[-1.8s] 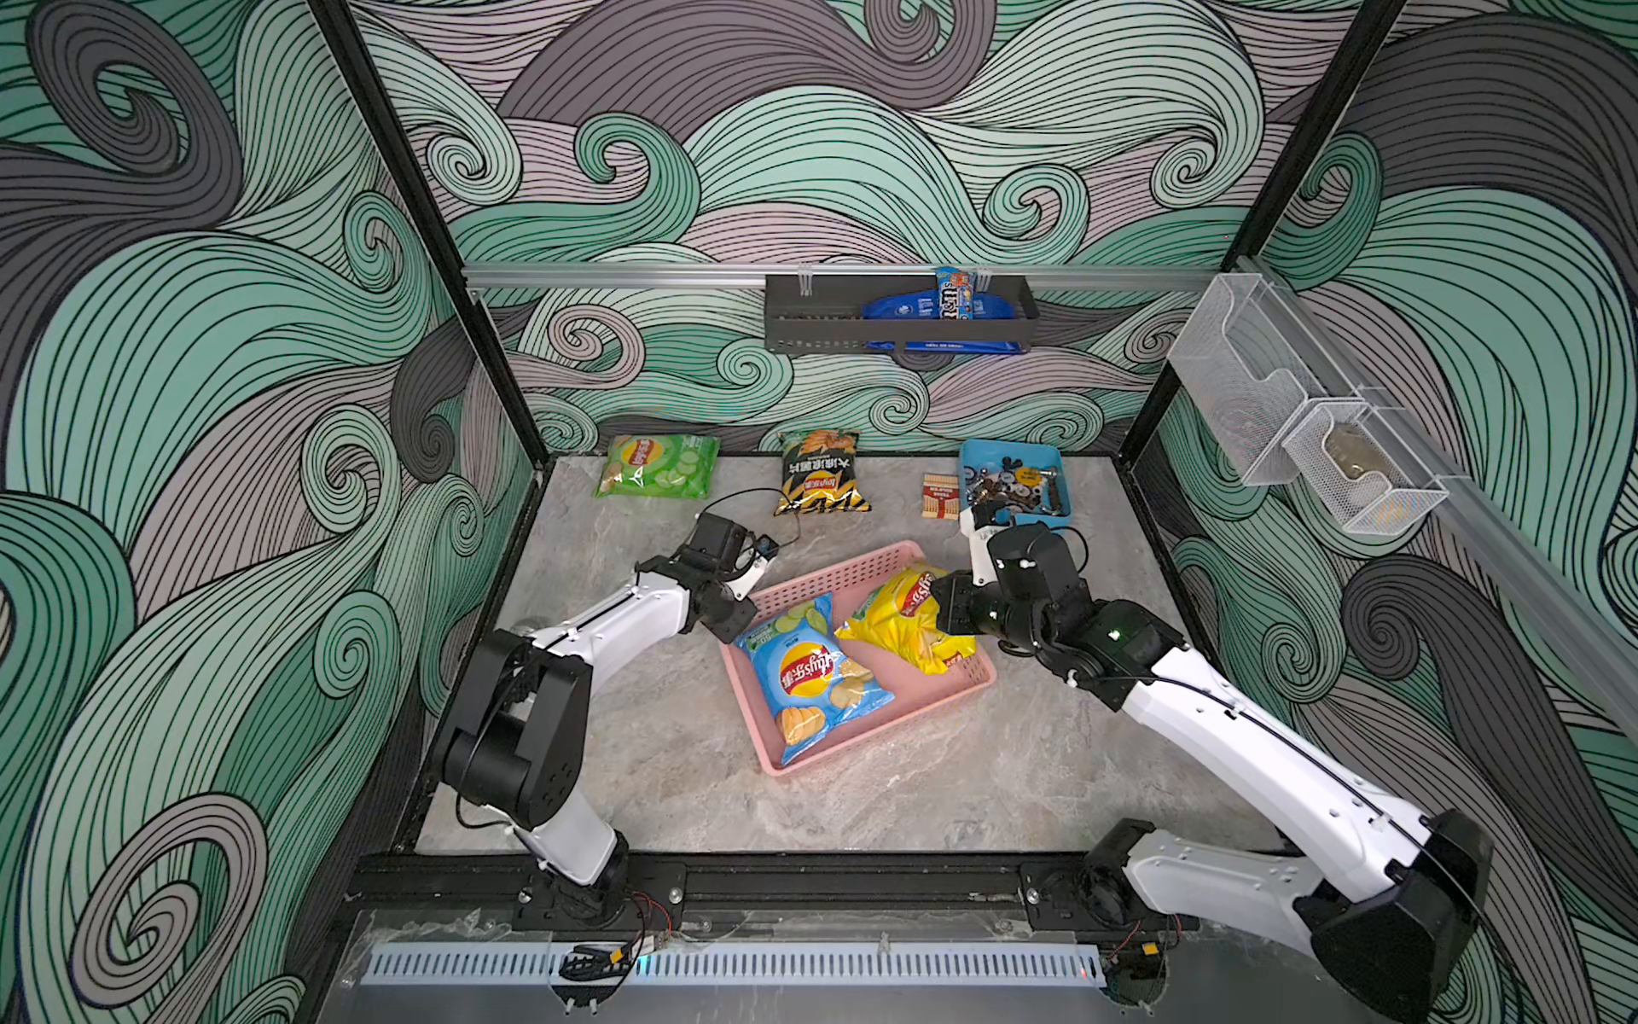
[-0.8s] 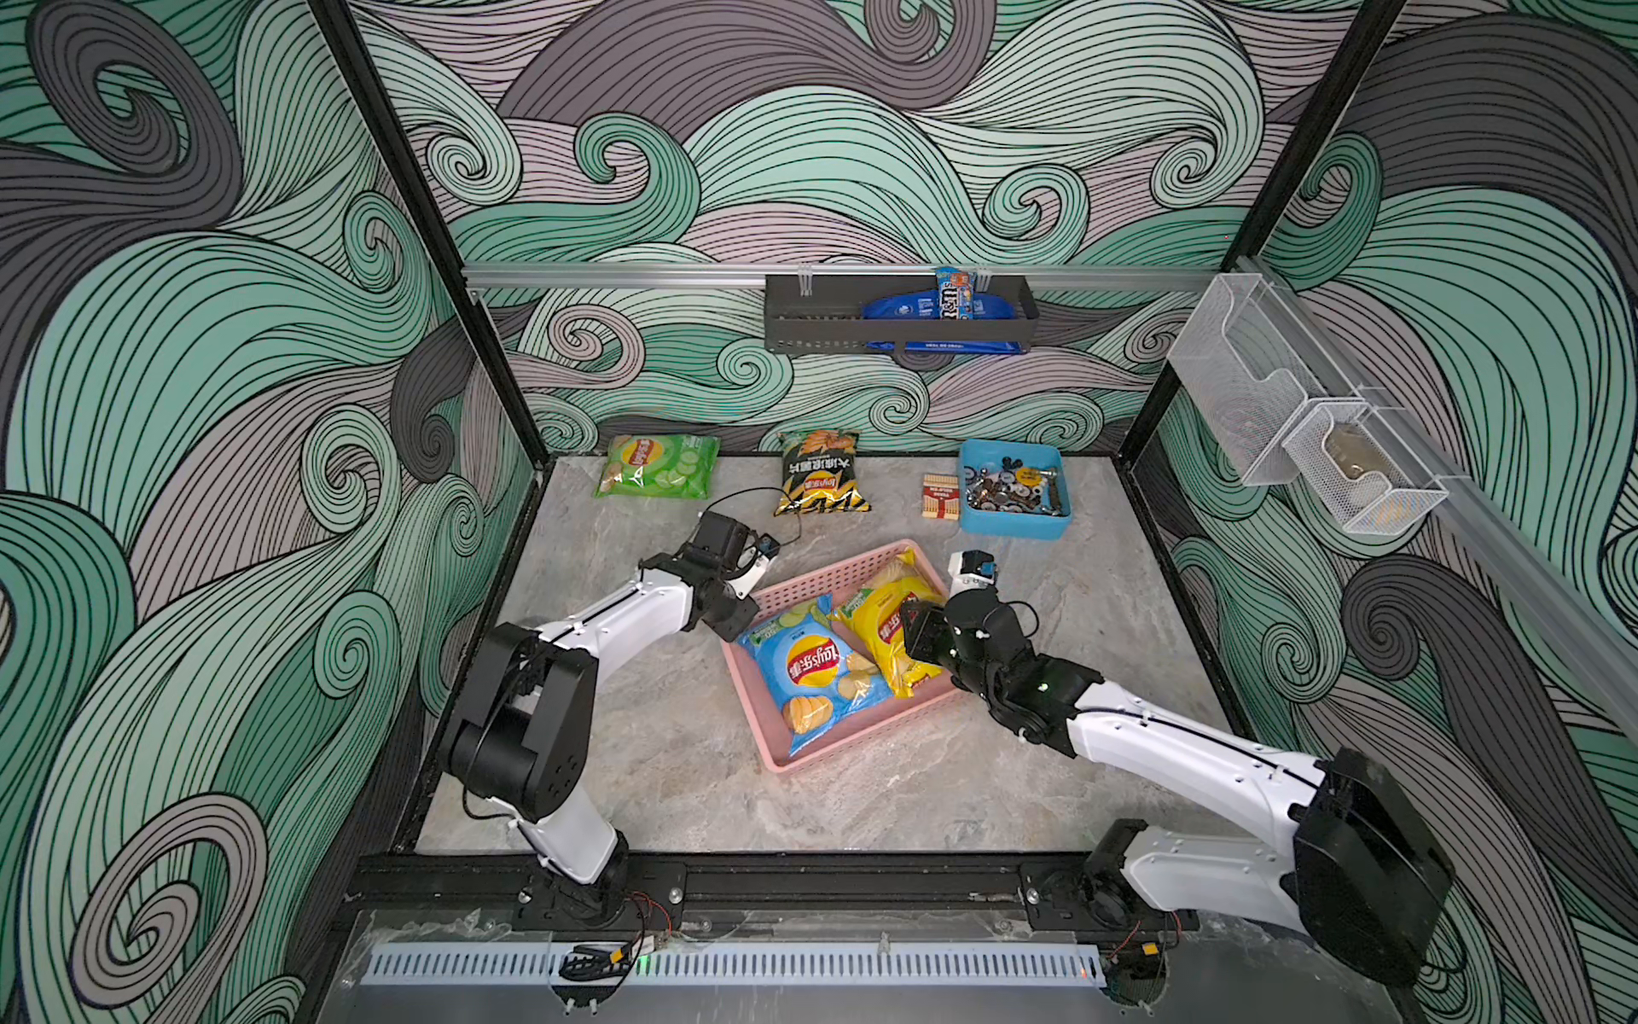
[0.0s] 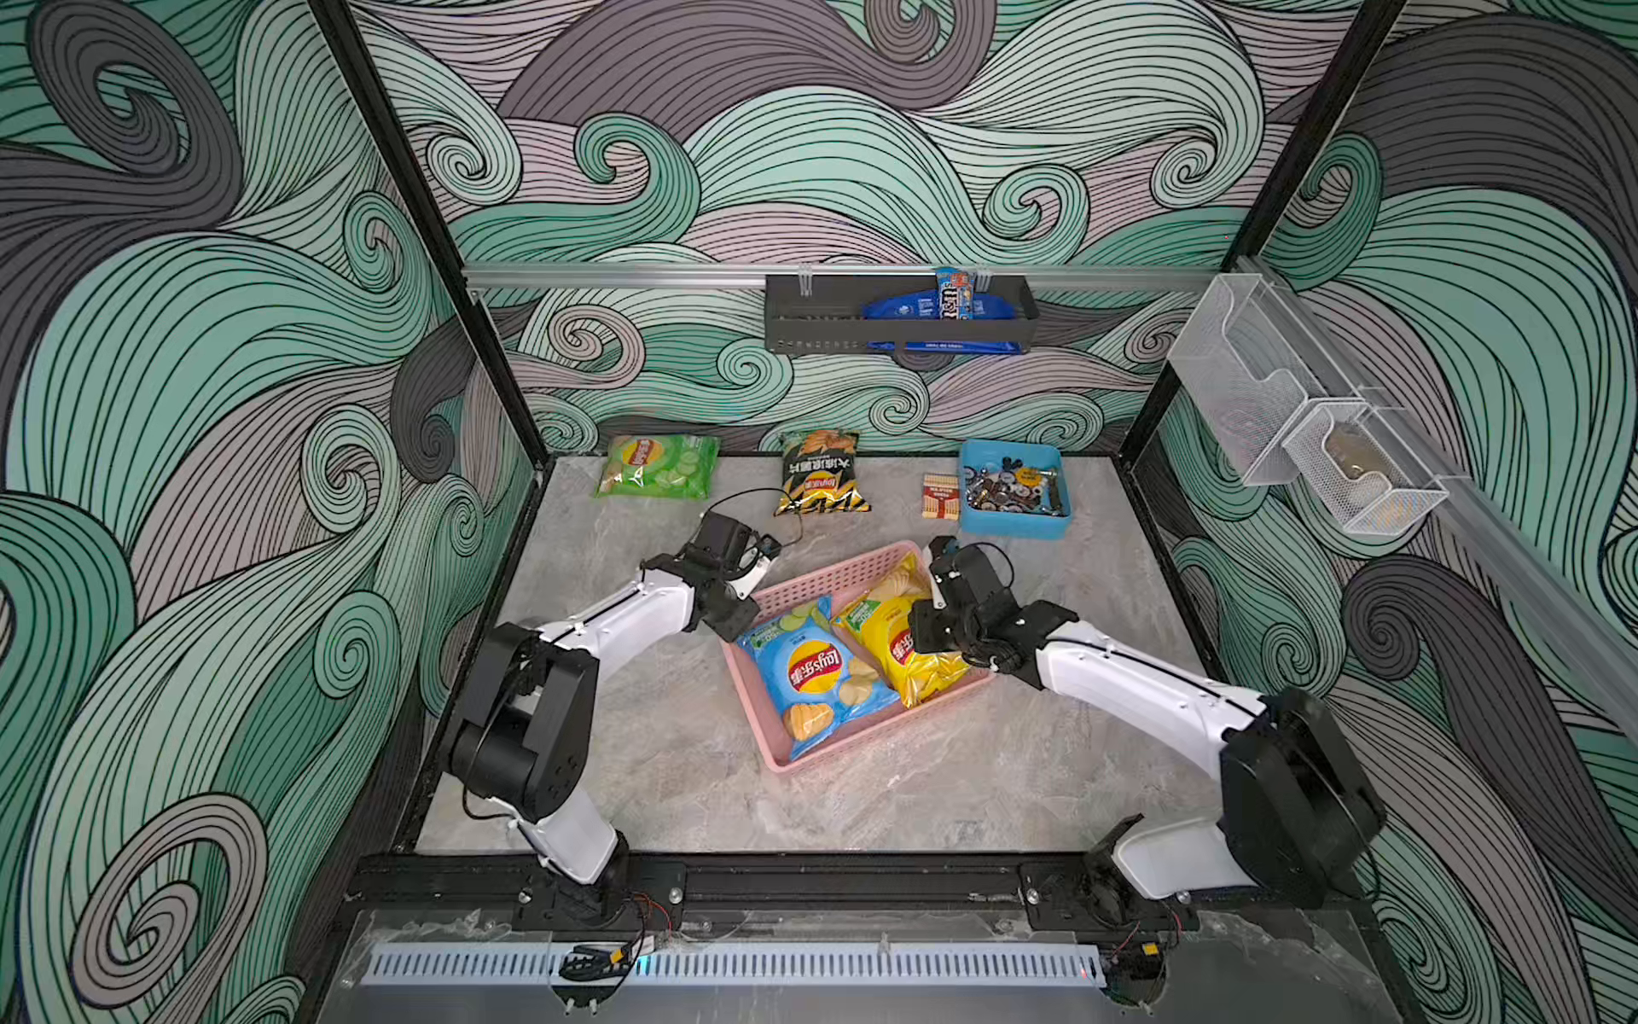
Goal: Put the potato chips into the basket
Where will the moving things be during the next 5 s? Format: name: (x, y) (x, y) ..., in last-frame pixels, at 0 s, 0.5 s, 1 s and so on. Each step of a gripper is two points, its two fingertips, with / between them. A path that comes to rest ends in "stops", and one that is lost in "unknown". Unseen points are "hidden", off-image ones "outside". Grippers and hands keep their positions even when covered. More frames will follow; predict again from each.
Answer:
black chip bag with yellow stripes: (822, 471) (822, 471) (822, 471) (822, 471) (822, 471) (822, 471) (818, 473) (812, 478) (818, 499) (825, 520) (827, 543)
left gripper: (737, 637)/(750, 627) (740, 634)/(753, 624) (748, 619)/(764, 604) (731, 606)/(750, 580) (693, 632)/(709, 596) (688, 658)/(705, 619) (691, 660)/(709, 622) (692, 659)/(710, 620) (699, 629)/(725, 587) (706, 599)/(740, 554) (748, 618)/(782, 580)
right gripper: (914, 643)/(911, 614) (910, 651)/(904, 618) (907, 626)/(898, 592) (905, 577)/(890, 546) (884, 542)/(870, 515) (858, 522)/(849, 498) (853, 515)/(847, 497) (855, 497)/(852, 486) (863, 505)/(843, 481) (870, 512)/(835, 475) (900, 540)/(861, 500)

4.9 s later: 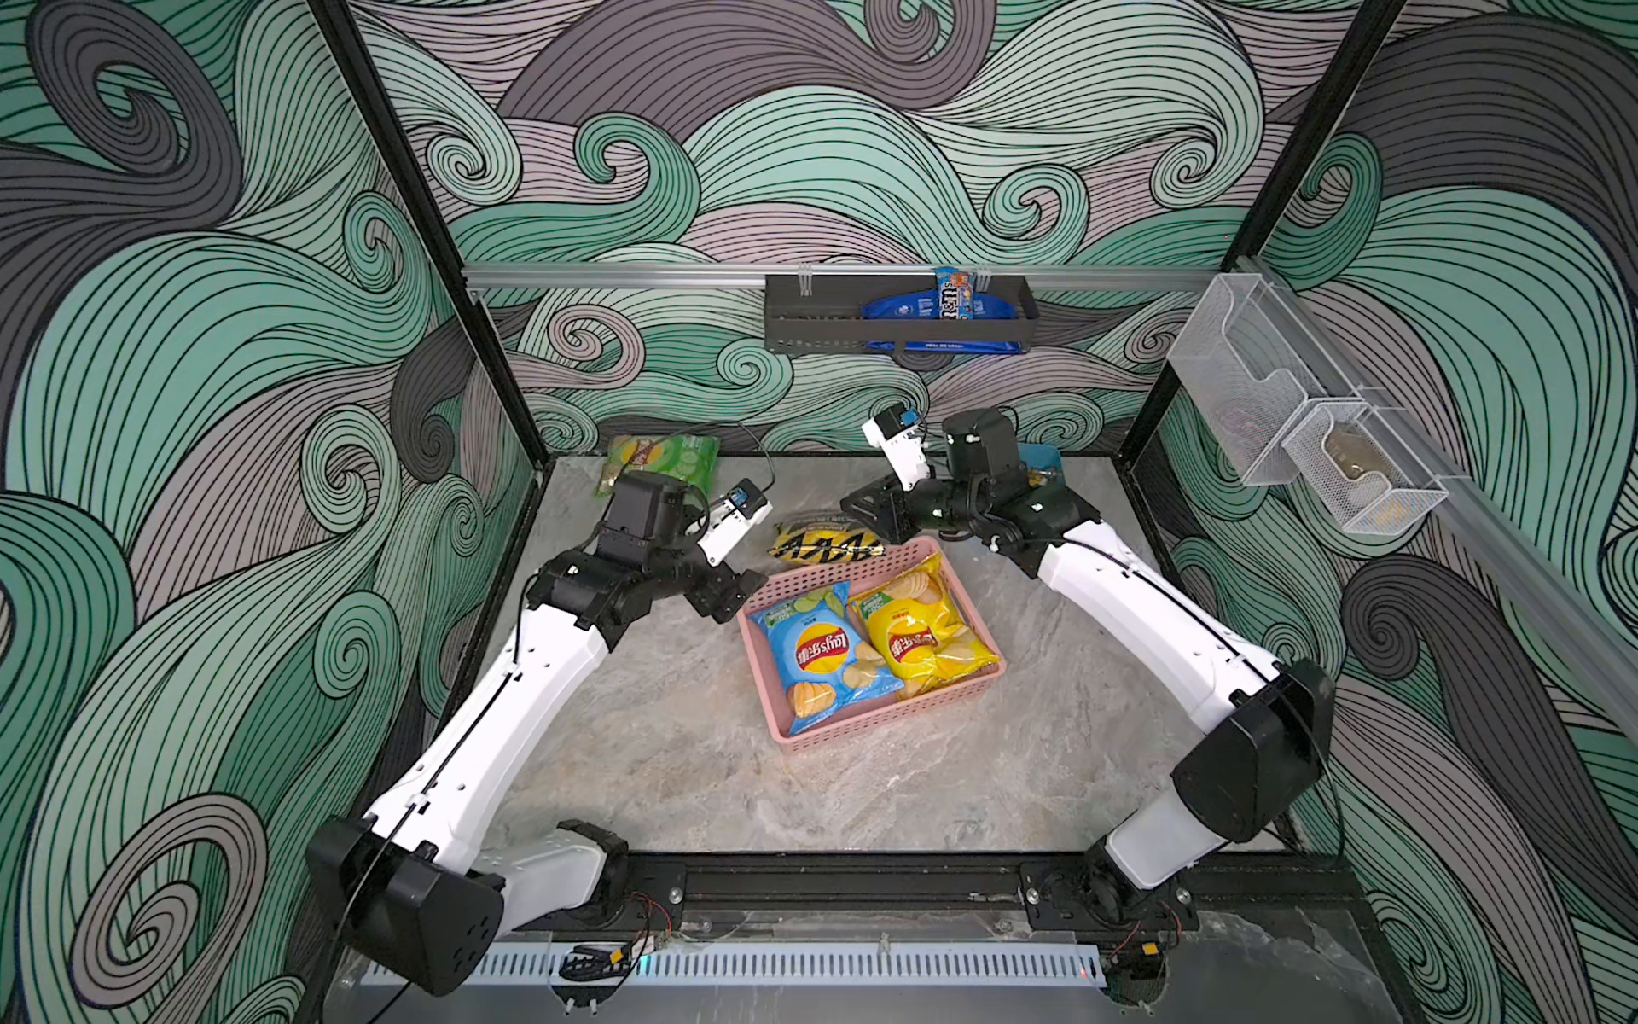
black chip bag with yellow stripes: (827, 543) (829, 545) (827, 556) (824, 558) (829, 538) (826, 562) (821, 573) (815, 588) (809, 584) (822, 587) (822, 611)
left gripper: (729, 620)/(765, 579) (799, 614)/(827, 584) (819, 599)/(850, 571) (819, 594)/(845, 573) (828, 556)/(843, 546) (839, 575)/(852, 567) (834, 585)/(847, 578) (830, 597)/(843, 589) (829, 594)/(842, 586) (827, 624)/(848, 616) (827, 697)/(871, 686)
right gripper: (880, 538)/(839, 502) (952, 545)/(919, 497) (975, 581)/(942, 527) (980, 584)/(944, 527) (983, 587)/(946, 531) (988, 592)/(952, 536) (991, 597)/(955, 543) stops

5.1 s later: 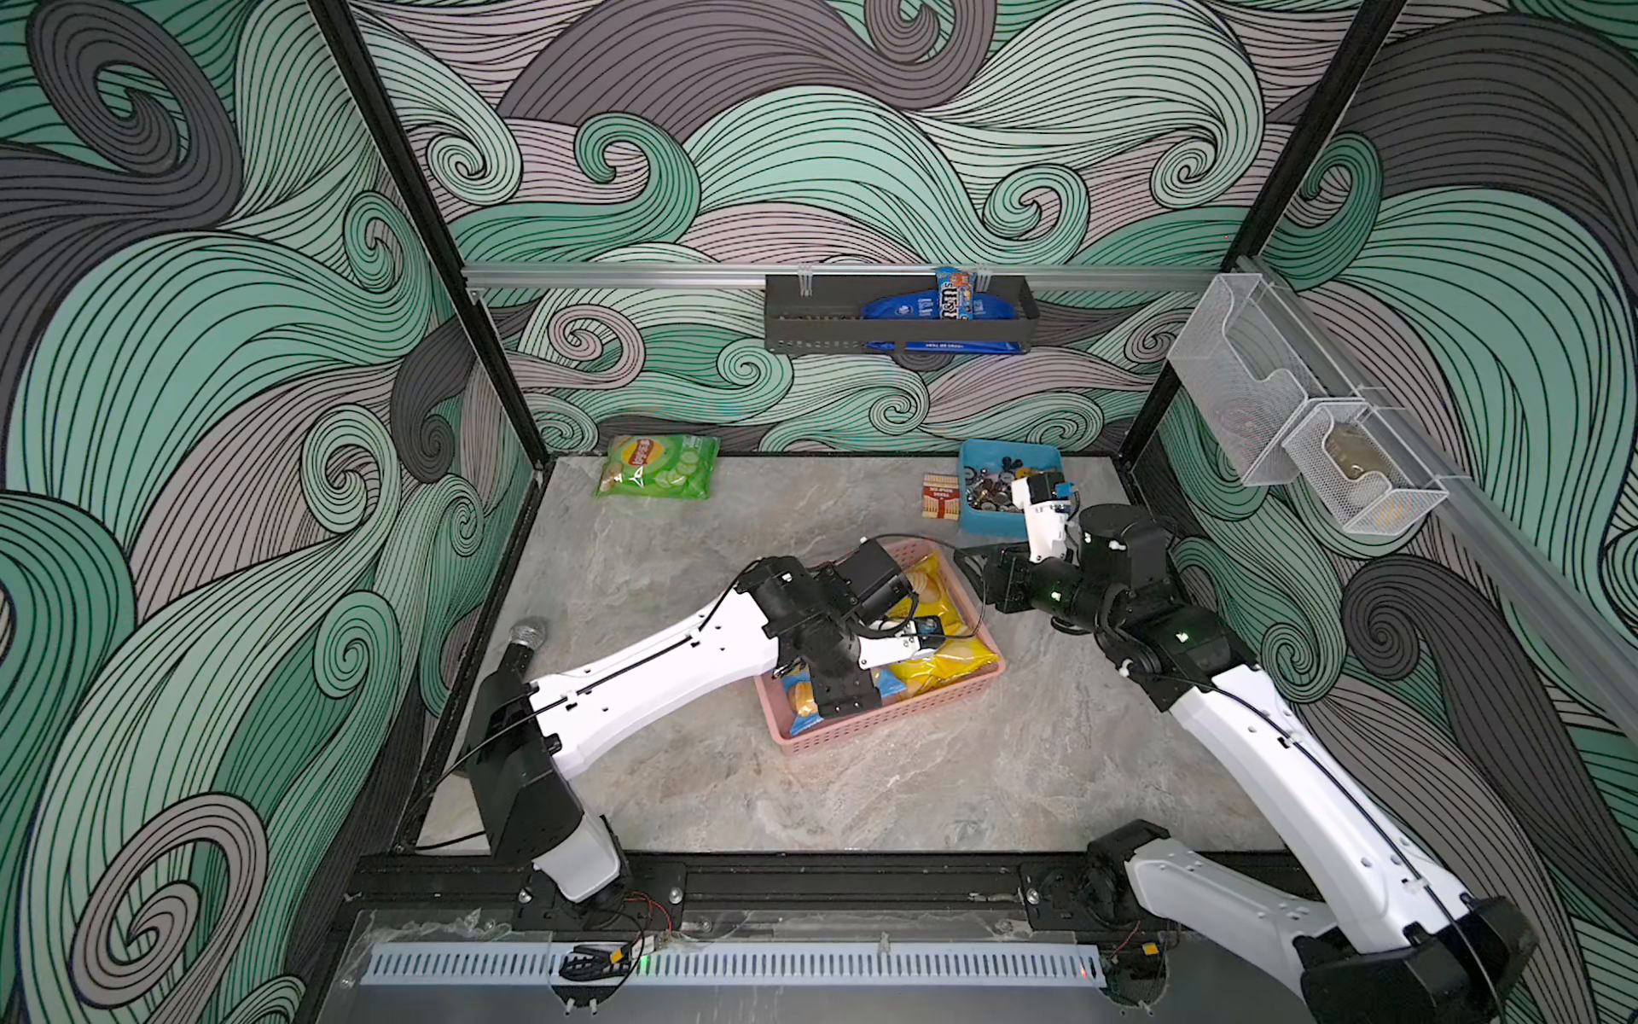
left gripper: (827, 717)/(878, 704) (729, 589)/(763, 550) (696, 631)/(718, 598) (695, 638)/(719, 602) (691, 625)/(715, 585) (689, 580)/(704, 538) (717, 519)/(728, 481) (717, 494)/(726, 462) (682, 496)/(696, 467) (660, 499)/(675, 473) (662, 495)/(673, 473)
right gripper: (990, 604)/(955, 550) (893, 617)/(857, 586) (866, 679)/(838, 641) (860, 677)/(830, 640) (846, 649)/(818, 611) (835, 638)/(806, 600) (856, 579)/(826, 531) (890, 581)/(863, 530) (887, 590)/(861, 540) stops

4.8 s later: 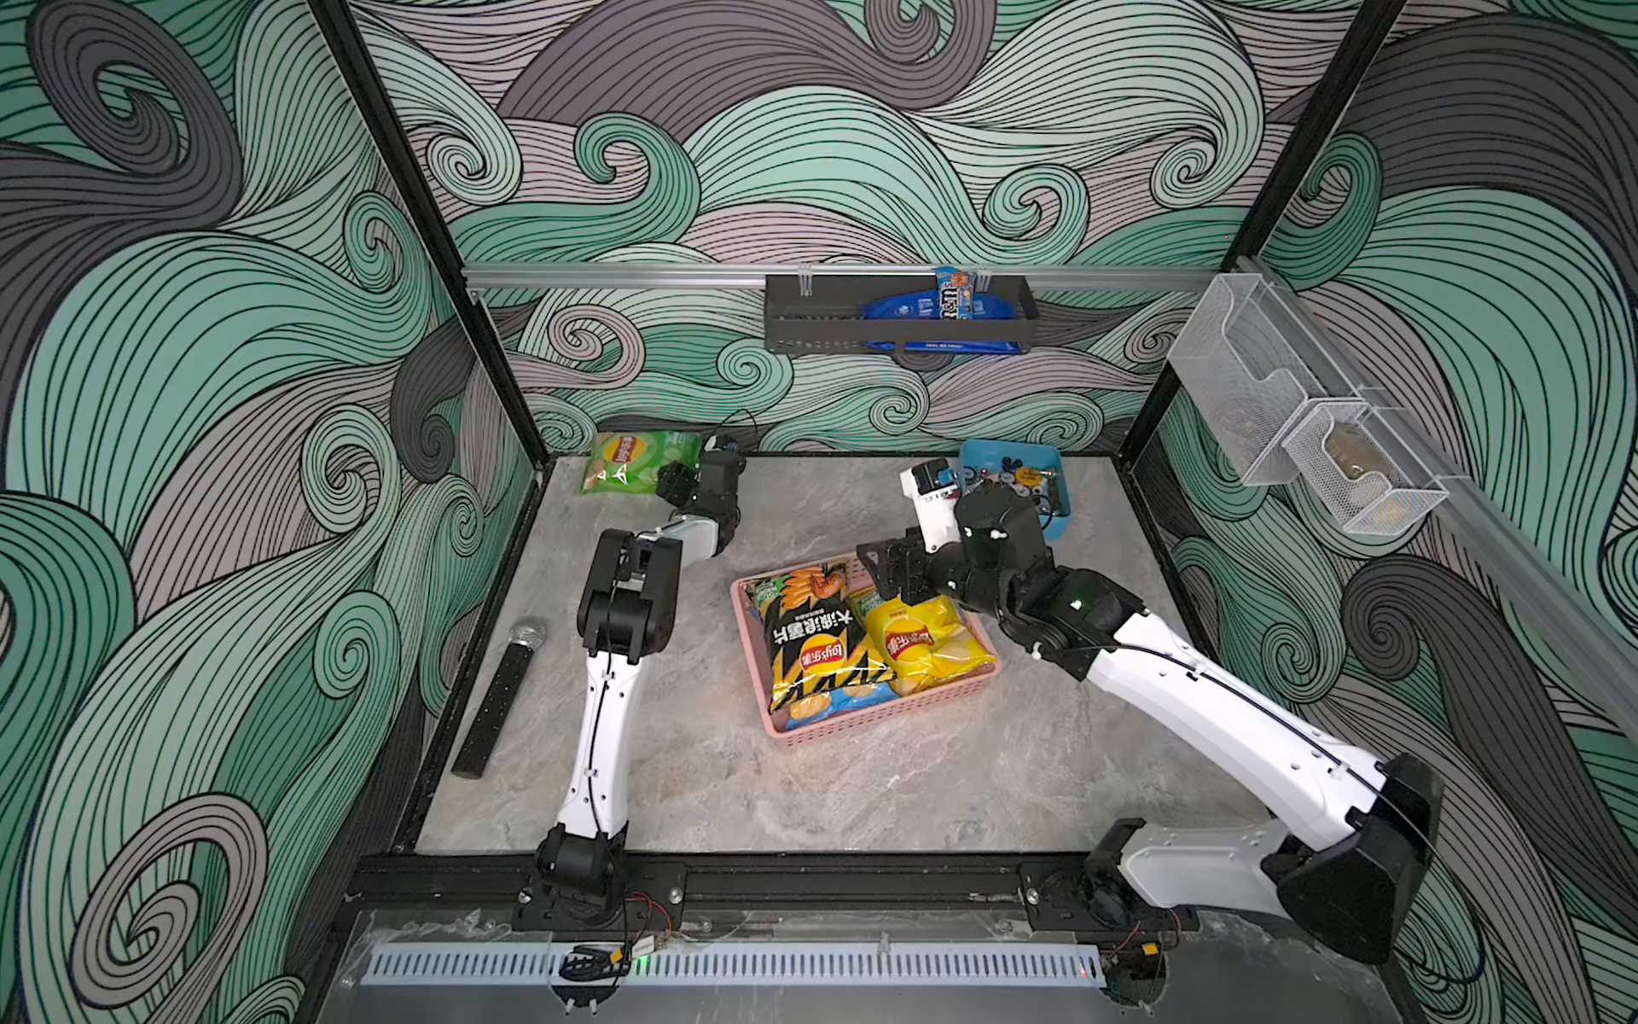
green chip bag: (642, 461) (642, 461) (632, 474) (709, 468) (804, 526) (866, 575) (883, 583) (884, 592) (880, 592) (882, 572) (918, 523)
left gripper: (660, 494)/(673, 468) (663, 497)/(673, 479) (648, 489)/(655, 476) (679, 480)/(684, 469) (746, 524)/(748, 514) (802, 559)/(802, 551) (813, 563)/(813, 555) (814, 565)/(814, 558) (814, 564)/(814, 555) (812, 540)/(797, 505) (729, 541)/(748, 499)
right gripper: (886, 596)/(857, 548) (886, 596)/(857, 548) (886, 591)/(857, 540) (915, 624)/(872, 569) (928, 641)/(922, 583) (927, 658)/(952, 597) (943, 651)/(979, 595) (939, 668)/(965, 612) (937, 661)/(960, 627) (950, 636)/(962, 625) (975, 593)/(981, 583)

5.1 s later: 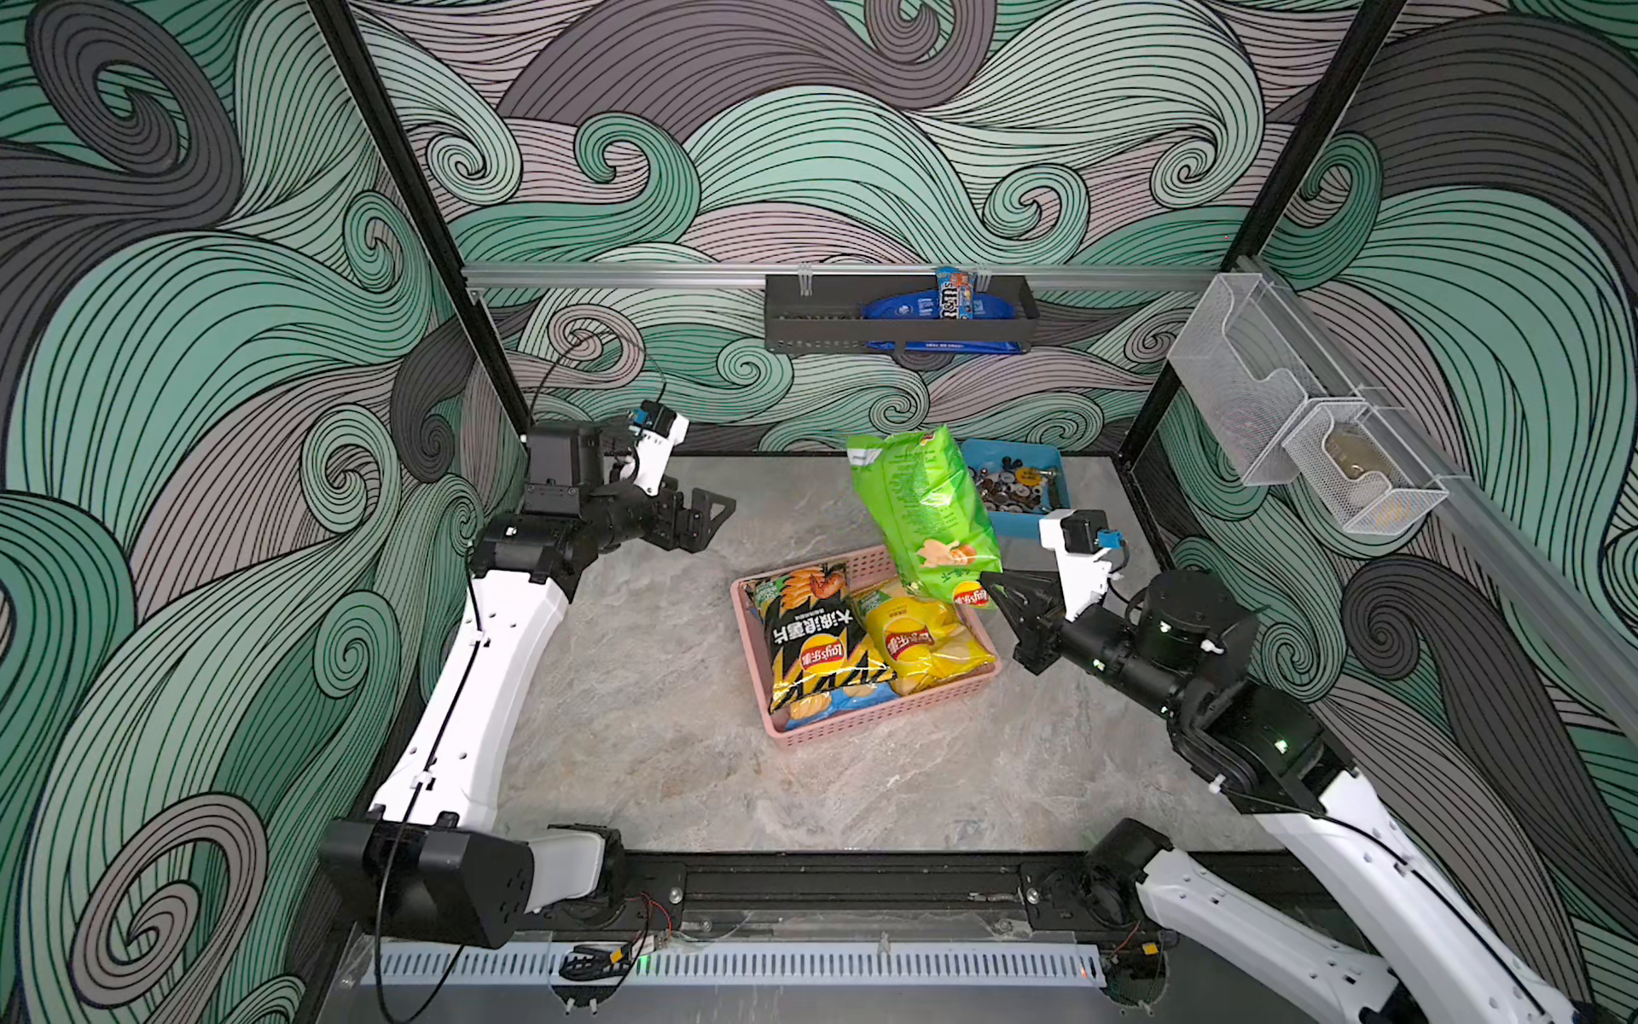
green chip bag: (926, 512) (939, 556) (917, 566) (917, 563) (894, 588) (889, 603) (895, 609) stops
left gripper: (709, 543)/(737, 502) (678, 653)/(691, 609) (678, 653)/(688, 607) (678, 653)/(688, 607) (678, 653)/(688, 607) (680, 654)/(693, 609) (683, 655)/(697, 610) (684, 657)/(701, 613) (687, 663)/(707, 618) (685, 674)/(711, 625) (682, 678)/(710, 627)
right gripper: (980, 584)/(985, 573) (970, 627)/(973, 614) (932, 630)/(934, 617) (928, 627)/(930, 614) (908, 650)/(912, 635) (903, 656)/(891, 626) (909, 642)/(881, 605) (898, 645)/(871, 612) (891, 631)/(865, 595) (888, 619)/(863, 582) (910, 634)/(882, 593)

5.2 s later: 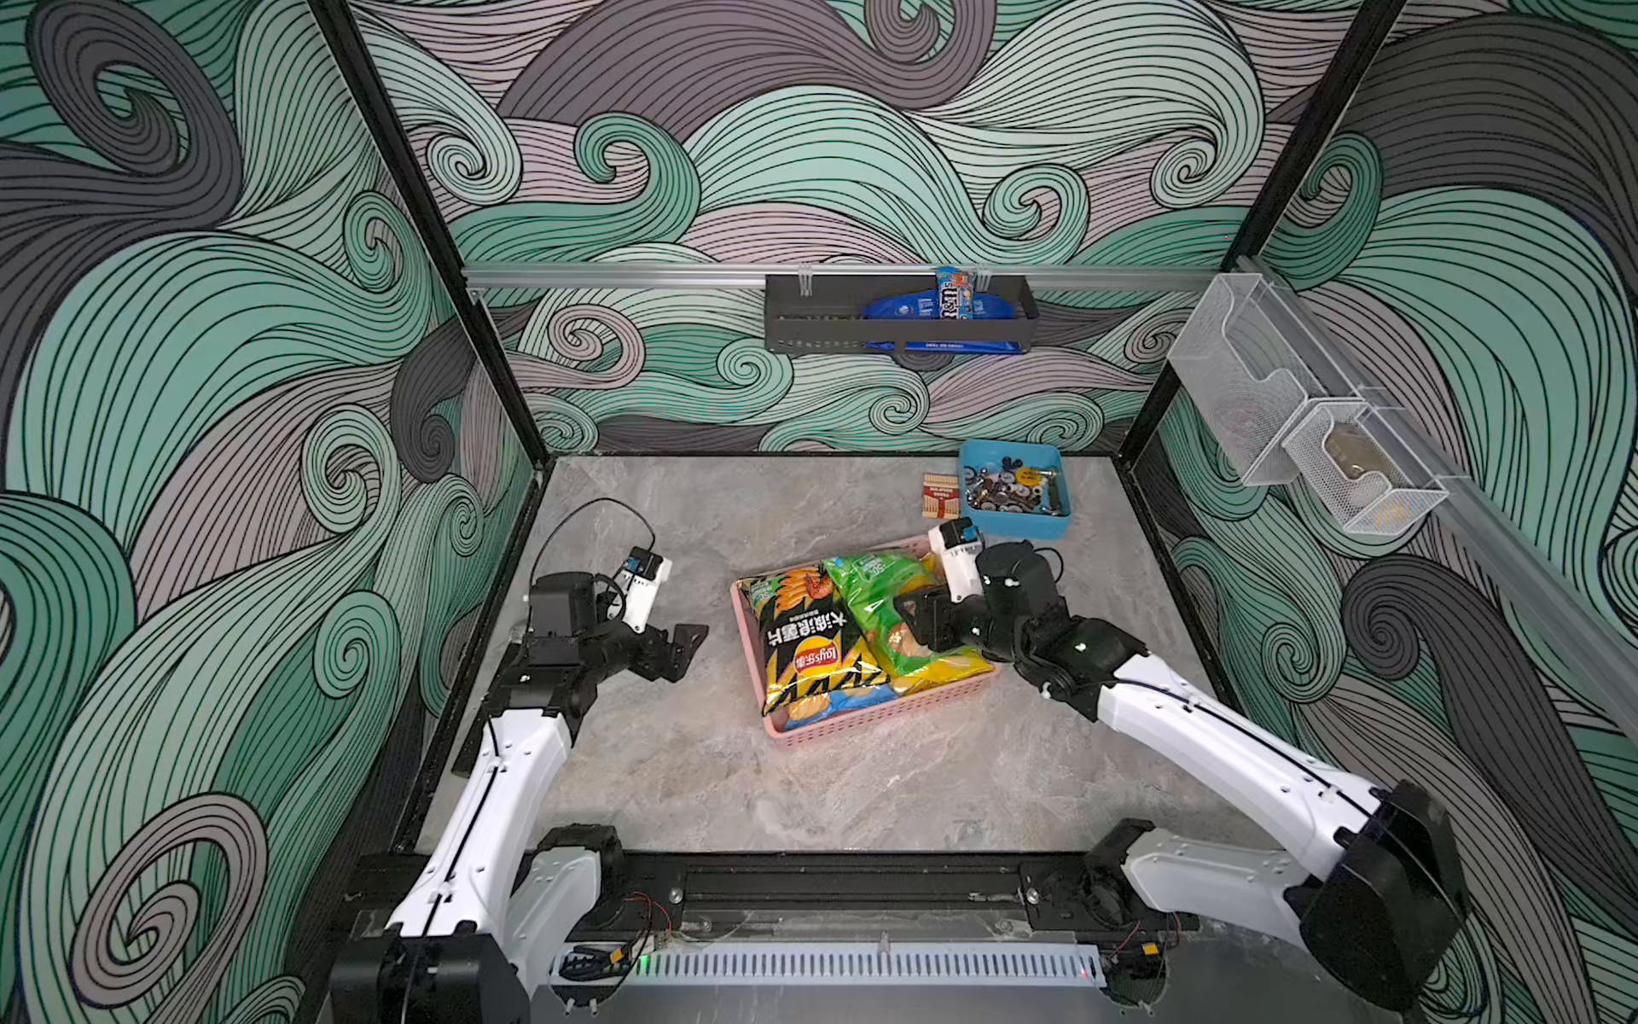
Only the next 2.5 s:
left gripper: (681, 678)/(709, 627) (681, 674)/(706, 622) (681, 650)/(694, 596) (685, 660)/(686, 603) (683, 639)/(678, 580) (683, 637)/(678, 579)
right gripper: (921, 643)/(893, 602) (918, 678)/(893, 637) (955, 609)/(942, 558) (993, 621)/(998, 566) (1018, 641)/(1031, 588) (1021, 645)/(1034, 591)

